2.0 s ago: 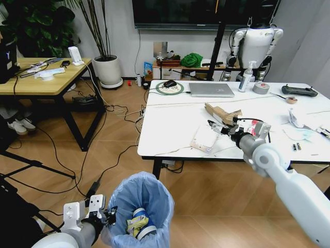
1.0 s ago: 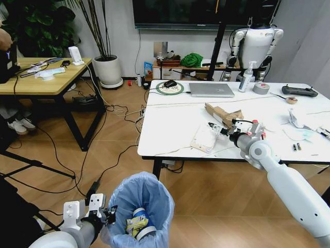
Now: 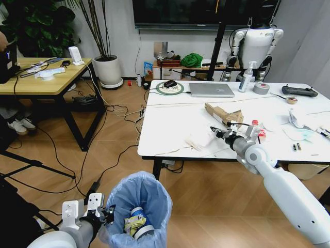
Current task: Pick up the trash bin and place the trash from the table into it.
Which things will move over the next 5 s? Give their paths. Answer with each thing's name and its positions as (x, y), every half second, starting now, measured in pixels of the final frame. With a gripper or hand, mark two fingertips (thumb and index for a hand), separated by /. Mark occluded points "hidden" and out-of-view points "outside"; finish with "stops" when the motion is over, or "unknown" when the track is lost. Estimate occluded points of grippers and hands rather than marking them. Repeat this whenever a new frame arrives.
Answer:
trash bin with blue liner: (138, 212) (137, 212) (140, 212) (140, 212) (138, 213) (139, 214) (142, 213) (144, 213) stops
flat white plastic package: (201, 138) (181, 123) (146, 166) (145, 203) (139, 220) (139, 221) (142, 218) (144, 219) stops
crushed brown cardboard box: (225, 117) (225, 117) (225, 117) (225, 117) (225, 117) (225, 117) (225, 117) (225, 117) (224, 116) (224, 115) (195, 119)
human hand: (3, 49)/(7, 45) outside outside outside outside outside outside (6, 34)/(11, 32) (30, 49)/(34, 51) (45, 59)/(50, 59) (51, 63)/(58, 62)
robot's left gripper: (114, 207)/(114, 207) (114, 207)/(114, 207) (116, 206)/(116, 206) (116, 206)/(116, 206) (115, 209)/(116, 209) (116, 212)/(116, 212) (118, 209)/(119, 209) (119, 210)/(119, 210) (122, 210)/(122, 210) stops
robot's right gripper: (212, 128)/(212, 127) (194, 108)/(194, 108) (155, 148)/(155, 148) (150, 170)/(146, 173) (163, 154)/(148, 165) (223, 115)/(204, 115) (226, 106)/(210, 106) (219, 112)/(205, 113) (219, 113)/(212, 114) (219, 113)/(219, 113) (203, 93)/(203, 93)

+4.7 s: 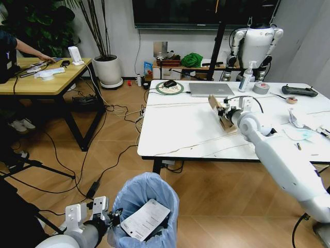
crushed brown cardboard box: (225, 115) (175, 122) (135, 165) (134, 189) (153, 204) (153, 202) (154, 200) (154, 199) (155, 199) (154, 200) (153, 202)
black and yellow battery: (299, 147) (299, 147) (299, 147) (299, 147) (299, 147) (299, 147) (298, 147) (297, 147) hidden (221, 148) (218, 147)
small black battery: hidden (294, 147) (294, 147) (294, 147) (294, 147) (294, 147) (294, 148) (292, 148) hidden (216, 149) (213, 148)
clear plastic bottle with red label: (256, 137) (256, 137) (256, 137) (256, 137) (256, 137) (256, 137) (255, 137) (242, 137) (207, 137) (180, 138) (177, 137)
gray smartphone: (54, 60) (54, 60) (46, 51) hidden hidden hidden hidden hidden hidden hidden hidden
human hand: (49, 61)/(56, 61) (52, 63)/(59, 63) (43, 55)/(48, 54) (4, 21)/(8, 18) outside outside outside outside outside outside outside
robot's left gripper: (121, 210)/(122, 210) (122, 209)/(122, 209) (119, 212)/(119, 212) (118, 213)/(118, 213) (117, 213)/(118, 213) (118, 213)/(118, 213) (120, 210)/(120, 210) (120, 209)/(120, 209) (120, 208)/(120, 208) (120, 210)/(120, 210) (117, 215)/(117, 215)
robot's right gripper: (218, 108)/(218, 108) (175, 103)/(175, 103) (134, 163)/(134, 163) (125, 176)/(121, 182) (145, 152)/(130, 165) (221, 125)/(199, 128) (249, 141)/(223, 139) (249, 139)/(224, 137) (248, 140)/(223, 138) (242, 140)/(219, 138) (224, 139)/(204, 138)

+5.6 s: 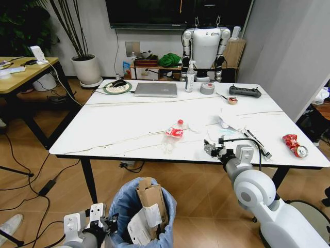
small black battery: (209, 148) (209, 148) (209, 148) (210, 148) (210, 149) (211, 151) (210, 155) stops
robot's right gripper: (221, 142)/(206, 141) (219, 144)/(209, 143) (218, 147)/(209, 146) (218, 147)/(210, 147) (216, 149)/(211, 148) (215, 149)/(210, 149) (214, 149)/(213, 149) (214, 149)/(214, 149) (215, 147)/(211, 147) (214, 149)/(208, 148) (213, 150)/(212, 150)

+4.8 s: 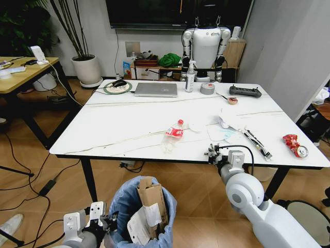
black and yellow battery: (211, 147) (211, 147) (200, 141) (162, 152) (148, 171) hidden hidden hidden hidden hidden hidden
robot's right gripper: (214, 150)/(210, 150) (213, 150)/(213, 150) (206, 142)/(206, 142) (161, 157)/(160, 158) (152, 182)/(152, 182) (155, 177)/(150, 188) (202, 142)/(186, 149) (208, 151)/(193, 155) (210, 151)/(199, 153) (210, 152)/(201, 155) (212, 153)/(204, 156)

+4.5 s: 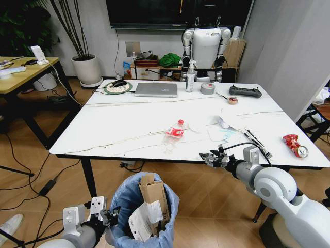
small black battery: (209, 154) (208, 154) (207, 154) (207, 154) (205, 150) (183, 155) hidden hidden hidden hidden hidden
robot's right gripper: (210, 152)/(201, 155) (212, 153)/(204, 156) (209, 155)/(206, 156) (205, 155)/(205, 155) (204, 150)/(204, 150) (190, 150)/(190, 150) (160, 174)/(160, 174) (160, 179)/(156, 187) (201, 143)/(185, 146) (203, 139)/(185, 137) (188, 139)/(169, 140)

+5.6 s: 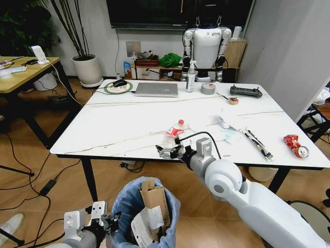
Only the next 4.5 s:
clear plastic bottle with red label: (173, 137) (173, 137) (173, 137) (167, 133) (154, 125) (151, 123) stops
robot's right gripper: (176, 140)/(158, 146) (174, 141)/(158, 150) (174, 142)/(162, 150) (173, 144)/(167, 148) (172, 144)/(172, 144) (174, 123)/(168, 124) (165, 120)/(149, 120) (166, 118)/(149, 116) (162, 121)/(145, 120) (163, 124)/(146, 122)

